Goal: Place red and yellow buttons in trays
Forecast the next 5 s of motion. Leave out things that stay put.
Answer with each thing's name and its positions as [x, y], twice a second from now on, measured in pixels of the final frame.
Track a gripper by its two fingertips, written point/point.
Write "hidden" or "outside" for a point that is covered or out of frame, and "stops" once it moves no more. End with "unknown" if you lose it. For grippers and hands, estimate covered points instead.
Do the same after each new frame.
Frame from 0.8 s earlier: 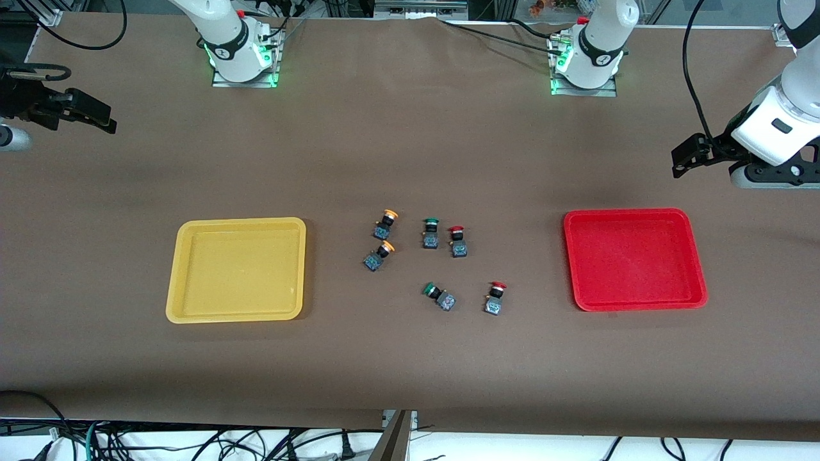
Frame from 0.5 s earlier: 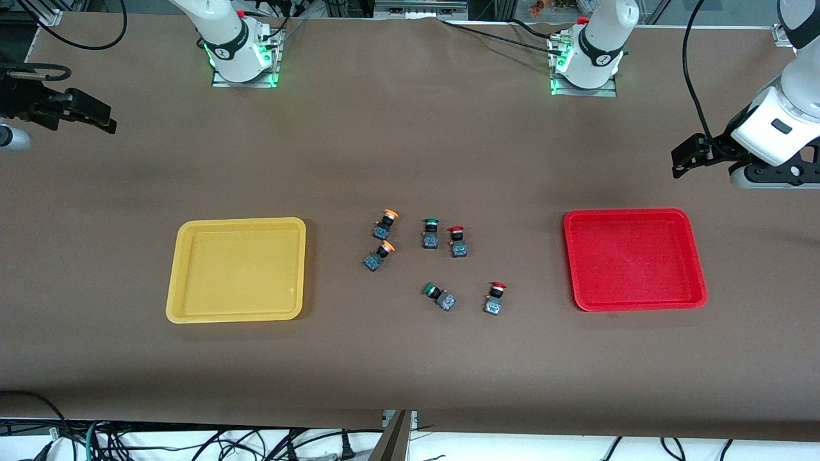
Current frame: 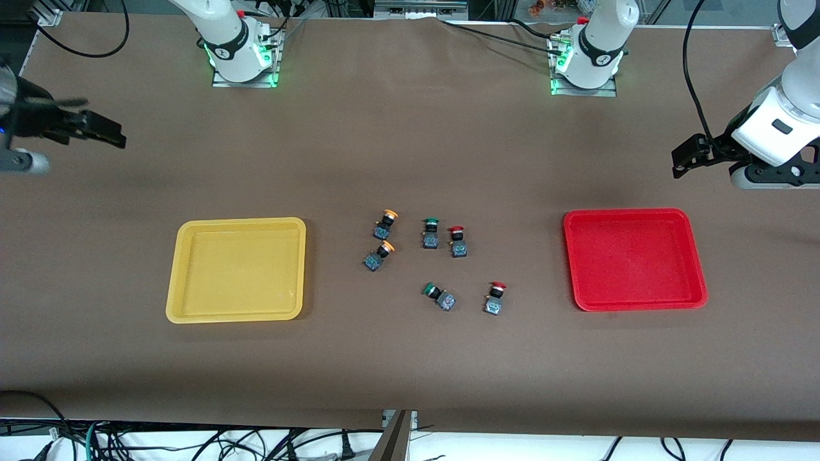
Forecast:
yellow push button: [378, 256] [378, 256] [378, 256] [378, 256] [378, 256] [337, 260] [229, 256] [218, 253] stops
red push button: [495, 298] [495, 298] [495, 298] [495, 298] [495, 298] hidden hidden [609, 251] hidden [597, 254] [597, 254]
robot's left gripper: [675, 174]/[727, 174] [674, 175]/[726, 175] [585, 197]/[628, 203] [517, 284]/[555, 291] [482, 303]/[514, 311] [473, 302]/[502, 310] [490, 303]/[505, 307] [573, 263]/[588, 270] [588, 250]/[607, 260] [551, 249]/[586, 259] [472, 256]/[507, 253]
robot's right gripper: [71, 141]/[122, 144] [150, 211]/[192, 221] [297, 247]/[323, 271] [347, 257]/[368, 281] [368, 252]/[387, 271] [350, 264]/[363, 271] [223, 260]/[238, 263] [203, 254]/[217, 256] [223, 254]/[258, 262] [343, 234]/[373, 250] [365, 226]/[392, 239]

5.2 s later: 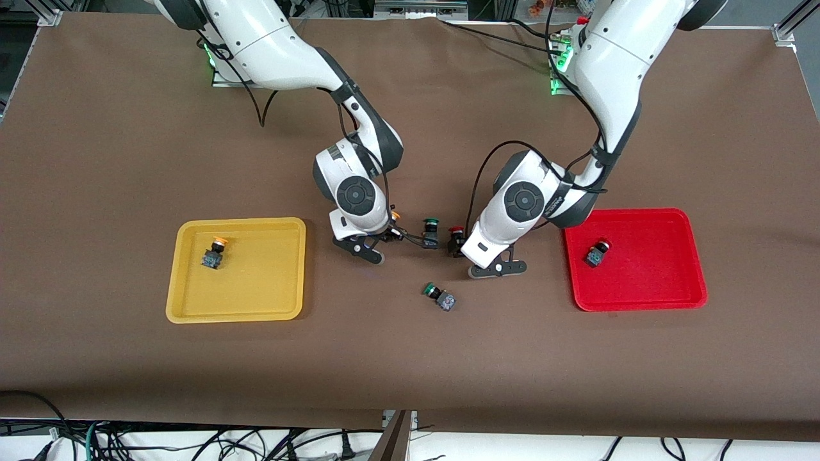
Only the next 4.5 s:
yellow push button: [388, 224] [335, 241] [263, 250] stops
red push button: [457, 242] [457, 242] hidden hidden hidden hidden hidden [628, 260] stops
robot's left gripper: [456, 252]/[489, 249] [450, 250]/[482, 247] [442, 244]/[472, 241] [465, 249]/[479, 247] [548, 243]/[565, 244] [635, 256]/[650, 263] [630, 252]/[662, 266] [695, 209]/[747, 223] [699, 181]/[755, 183] [684, 165]/[736, 167]
robot's right gripper: [375, 227]/[392, 235] [330, 246]/[344, 252] [255, 255]/[270, 259] [241, 260]/[265, 265] [183, 247]/[224, 251] [129, 188]/[177, 193] [82, 138]/[135, 145] [72, 129]/[128, 135] stops

